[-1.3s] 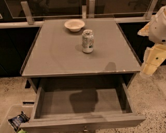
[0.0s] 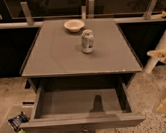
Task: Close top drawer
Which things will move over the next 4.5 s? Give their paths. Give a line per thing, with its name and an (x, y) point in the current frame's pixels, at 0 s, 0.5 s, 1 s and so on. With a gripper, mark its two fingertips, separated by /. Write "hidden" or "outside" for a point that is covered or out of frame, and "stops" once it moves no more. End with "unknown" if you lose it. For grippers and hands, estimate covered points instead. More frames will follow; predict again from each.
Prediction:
gray wooden top drawer: (83, 105) (83, 105) (83, 105) (83, 105) (83, 105) (83, 105) (83, 100) (83, 93) (82, 84) (82, 79)
white robot gripper with yellow fingers: (147, 54)/(154, 111) (143, 88)/(153, 132) (124, 124)/(134, 132) outside outside (113, 126)/(118, 132) (112, 120)/(116, 132) (111, 109)/(115, 132) (109, 98)/(111, 129) (103, 92)/(105, 122)

